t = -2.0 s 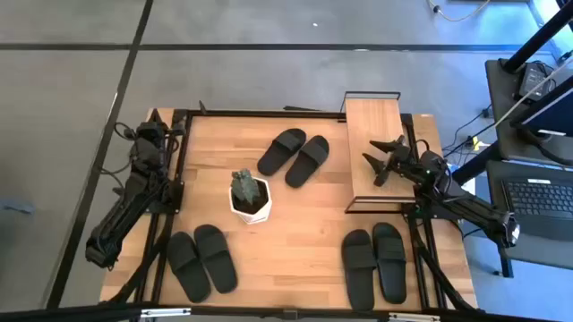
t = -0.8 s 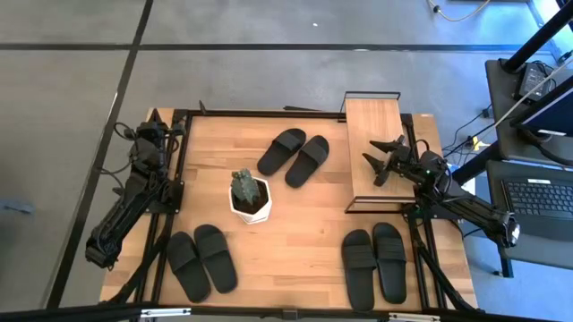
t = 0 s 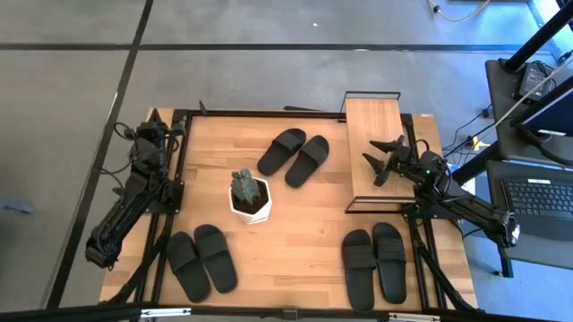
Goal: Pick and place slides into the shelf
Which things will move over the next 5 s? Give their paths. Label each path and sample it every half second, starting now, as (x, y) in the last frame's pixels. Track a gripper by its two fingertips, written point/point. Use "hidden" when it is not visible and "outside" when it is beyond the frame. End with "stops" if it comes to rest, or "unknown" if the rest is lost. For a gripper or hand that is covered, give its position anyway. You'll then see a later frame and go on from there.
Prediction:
robot's left gripper: (157, 109)/(157, 109) (157, 109)/(157, 109) (157, 109)/(157, 109) (157, 109)/(157, 109) (157, 109)/(157, 109) (157, 109)/(157, 109) (157, 109)/(157, 109) (157, 109)/(157, 109) (157, 109)/(157, 109) (174, 109)/(174, 109) (180, 110)/(180, 110)
robot's right gripper: (363, 153)/(369, 142) (363, 153)/(369, 142) (363, 153)/(369, 142) (364, 152)/(370, 141) (366, 149)/(370, 141) (388, 133)/(393, 123) (381, 116)/(387, 102) (354, 116)/(358, 98) (324, 125)/(329, 109) (330, 130)/(335, 115) (332, 121)/(338, 107)

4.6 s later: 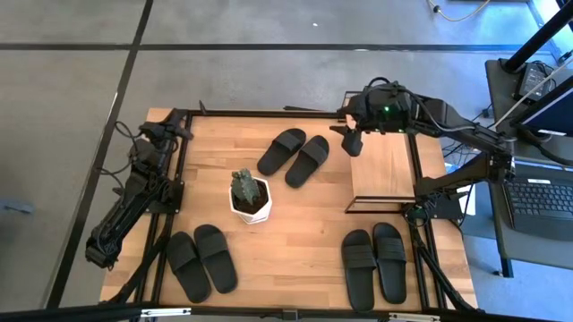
robot's left gripper: (178, 109)/(178, 109) (181, 110)/(181, 110) (191, 114)/(191, 114) (191, 114)/(191, 114) (190, 113)/(192, 114) (184, 108)/(190, 111) (176, 105)/(181, 114) (176, 99)/(179, 113) (171, 115)/(172, 130) (210, 91)/(211, 103) (248, 144)/(242, 159)

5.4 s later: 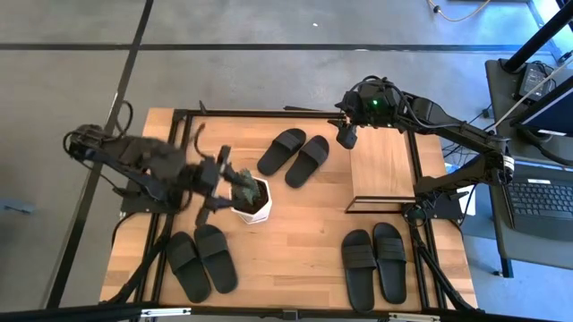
black slide sandal: (188, 267) (188, 267) (188, 267) (188, 267) (188, 267) (188, 267) (188, 267) (188, 265) (188, 265) (189, 262) (230, 258)
robot's left gripper: (254, 192)/(250, 207) (246, 233)/(245, 242) (210, 273)/(213, 278) (190, 267)/(194, 272) (186, 266)/(191, 270) (182, 258)/(187, 263) (183, 259)/(188, 263) (178, 253)/(183, 257) (181, 254)/(182, 255) (177, 256)/(177, 256) (230, 245)/(230, 245)
robot's right gripper: (328, 121)/(334, 106) (328, 120)/(334, 106) (325, 116)/(331, 101) (320, 121)/(325, 106) (317, 116)/(322, 101) stops

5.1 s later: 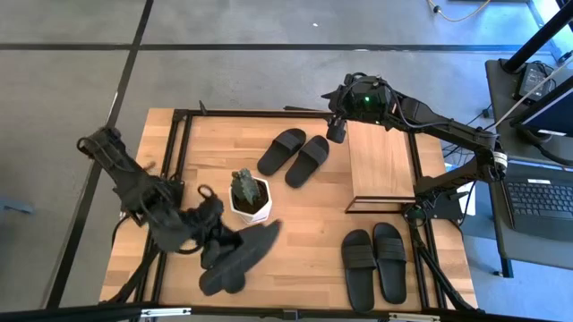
black slide sandal: (240, 257) (267, 214) (278, 138) (293, 119) (301, 110) (311, 115) (312, 115) (313, 111) (313, 111) (315, 112) (322, 105)
robot's left gripper: (243, 239)/(243, 239) (265, 197)/(265, 197) (272, 120)/(272, 120) (289, 102)/(289, 102) (303, 100)/(303, 100) (313, 107)/(313, 107) (312, 107)/(312, 107) (312, 104)/(312, 104) (313, 103)/(312, 106) (311, 99)/(309, 105) (294, 86)/(296, 101)
robot's right gripper: (316, 112)/(321, 97) (323, 104)/(330, 89) (343, 97)/(351, 82) (360, 105)/(367, 91) (366, 107)/(375, 101) (357, 105)/(367, 103) (344, 108)/(353, 108) (341, 107)/(346, 106) (343, 106)/(344, 106) (343, 107)/(344, 106) (355, 97)/(355, 97)

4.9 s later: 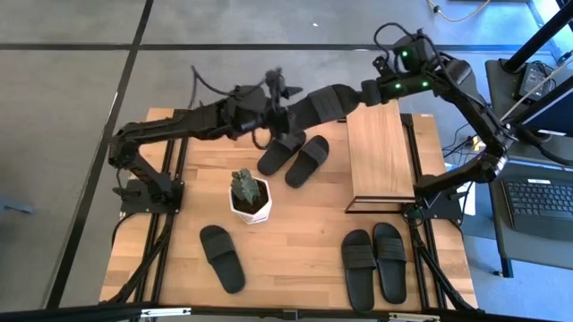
black slide sandal: (320, 107) (336, 95) (356, 86) (355, 93) (366, 103) (374, 108) (385, 110) (391, 106) (388, 125) (384, 130) (383, 132)
robot's left gripper: (301, 89)/(301, 103) (266, 80)/(269, 96) (259, 94)/(262, 109) (258, 96)/(261, 111) (258, 96)/(261, 111) (258, 96)/(261, 111) (254, 103)/(256, 117) stops
robot's right gripper: (351, 99)/(352, 99) (372, 86)/(373, 86) (389, 83)/(390, 83) (385, 86)/(385, 86) (399, 98)/(400, 98) (412, 107)/(412, 107) (419, 109)/(420, 109) (425, 104)/(425, 104) (416, 124)/(417, 124) (413, 136)/(414, 136) (413, 140)/(414, 140)

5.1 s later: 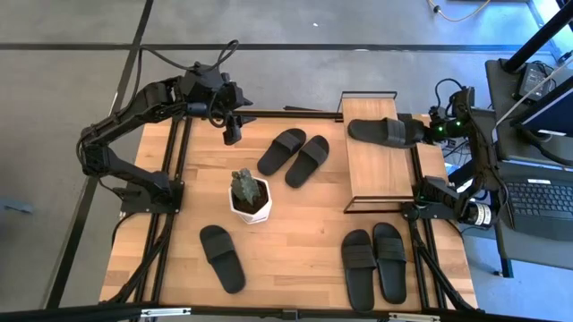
robot's left gripper: (252, 105)/(255, 119) (252, 105)/(255, 119) (252, 105)/(255, 119) (252, 105)/(255, 119) (254, 105)/(256, 119) (299, 133)/(297, 147) (334, 134)/(333, 148) (346, 124)/(349, 135) (341, 115)/(345, 119) (344, 123)/(348, 123) (343, 125)/(347, 127)
robot's right gripper: (411, 139)/(412, 139) (410, 137)/(413, 138) (407, 136)/(415, 138) (410, 127)/(420, 129) (436, 114)/(448, 115) (434, 125)/(445, 124) stops

